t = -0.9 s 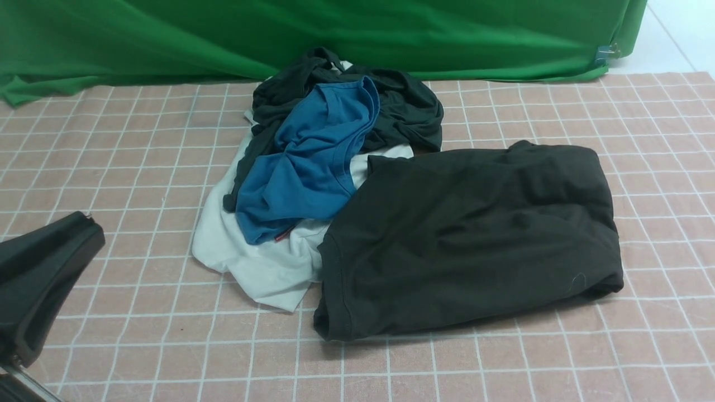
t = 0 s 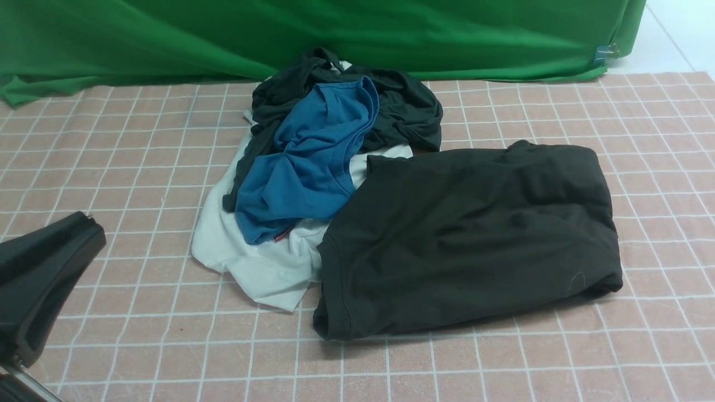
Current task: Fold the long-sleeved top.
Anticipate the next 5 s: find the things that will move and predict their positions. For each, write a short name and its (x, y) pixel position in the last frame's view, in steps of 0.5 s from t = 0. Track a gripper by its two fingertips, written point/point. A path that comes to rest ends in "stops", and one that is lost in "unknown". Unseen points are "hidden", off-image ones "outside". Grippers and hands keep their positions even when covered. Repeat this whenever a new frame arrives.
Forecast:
robot's left gripper: (55, 248)/(58, 250) (55, 248)/(58, 250) (55, 248)/(58, 250) (55, 248)/(58, 250) outside (13, 368)/(16, 368) stops

